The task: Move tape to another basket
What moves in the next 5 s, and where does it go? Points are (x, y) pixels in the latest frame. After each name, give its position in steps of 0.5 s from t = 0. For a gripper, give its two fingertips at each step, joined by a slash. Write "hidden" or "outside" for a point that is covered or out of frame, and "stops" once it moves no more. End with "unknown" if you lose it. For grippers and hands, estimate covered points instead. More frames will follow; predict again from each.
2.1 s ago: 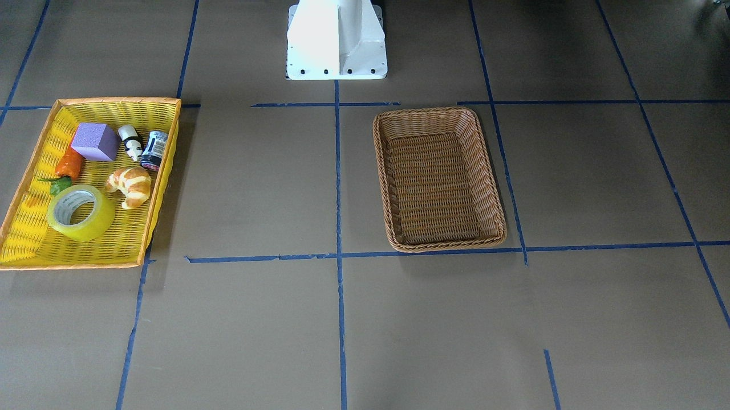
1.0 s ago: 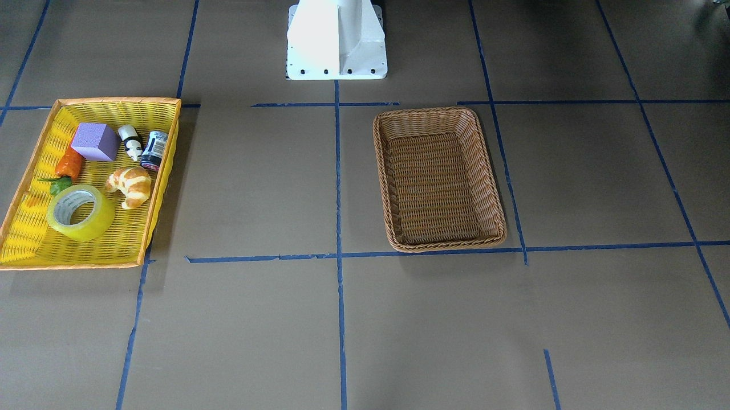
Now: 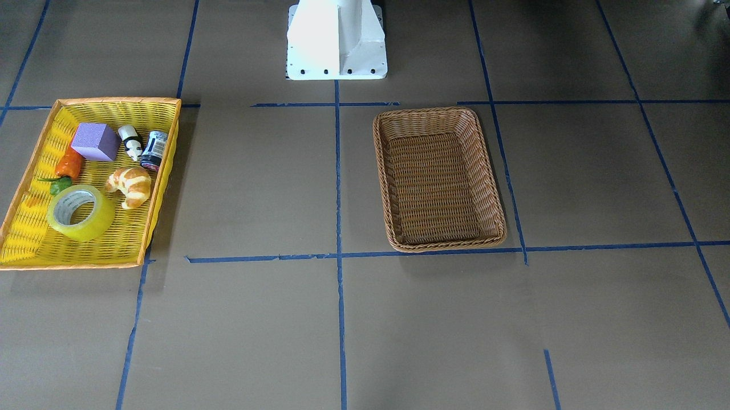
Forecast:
robot's right gripper: outside outside outside (46, 200)/outside (65, 214)/(21, 218) (75, 213)/(32, 217) (81, 208)/(38, 212) (79, 211)/(40, 214) (67, 215)/(57, 215) (55, 214)/(46, 215) (64, 214)/(55, 215)

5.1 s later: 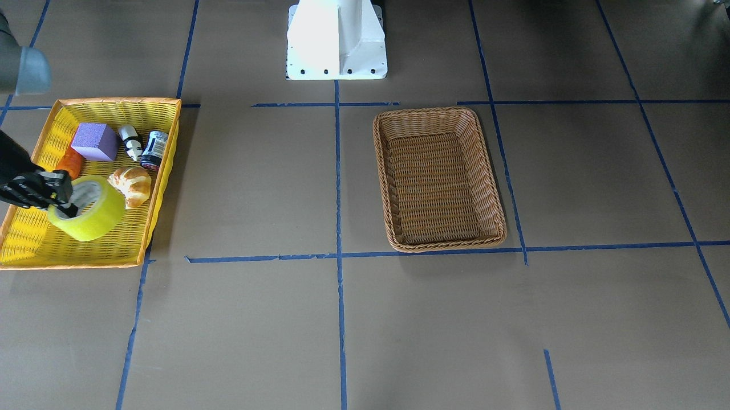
yellow tape roll: (87, 208) (166, 177) (225, 133) (270, 79) (313, 26) (325, 14) (339, 5) (350, 2) (357, 2) (363, 2) (367, 4)
robot's left gripper: outside (714, 175)/(674, 169) (578, 169)/(551, 165) (523, 125)/(513, 117) (473, 66)/(476, 46) (401, 7)/outside outside outside outside outside outside
robot's right gripper: (75, 214)/(66, 215) (160, 187)/(152, 188) (228, 150)/(223, 152) (285, 96)/(281, 100) (317, 35)/(315, 40) (328, 23)/(327, 29) (339, 15)/(337, 21) (352, 7)/(350, 12) (356, 6)/(354, 11) (365, 6)/(362, 11) outside/(360, 14)

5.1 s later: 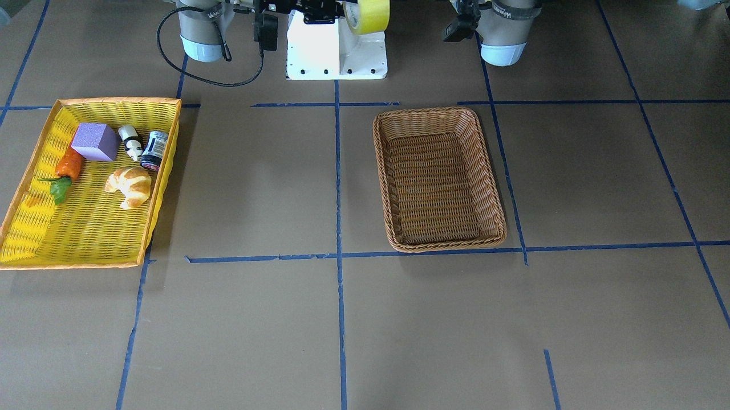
yellow tape roll: (367, 5) (374, 1) (403, 17) (416, 64) (429, 110) (437, 140) (441, 163) (438, 169) (435, 175) stops
robot's left gripper: outside outside outside (411, 54)/(411, 54) (409, 106)/(409, 106) (419, 144)/(419, 144) (420, 173)/(419, 173) (422, 173)/(421, 173) (434, 172)/(412, 169) (466, 144)/(425, 139) (555, 151)/(512, 143)
robot's right gripper: outside/(357, 16) outside/(353, 21) (357, 14)/(344, 42) (335, 81)/(309, 104) (268, 164)/(231, 175) (201, 199)/(153, 209) (124, 208)/(69, 218) (73, 201)/(15, 210) (26, 187)/outside outside outside

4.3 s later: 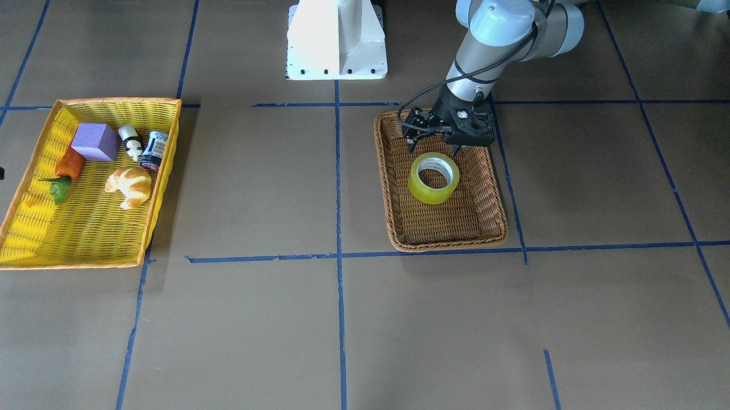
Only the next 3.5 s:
robot's left gripper: (449, 155)/(410, 151) (503, 146)/(461, 140) (614, 154)/(570, 145) (723, 149)/(679, 142) outside outside stops
robot's right gripper: (4, 177)/outside outside outside outside stops

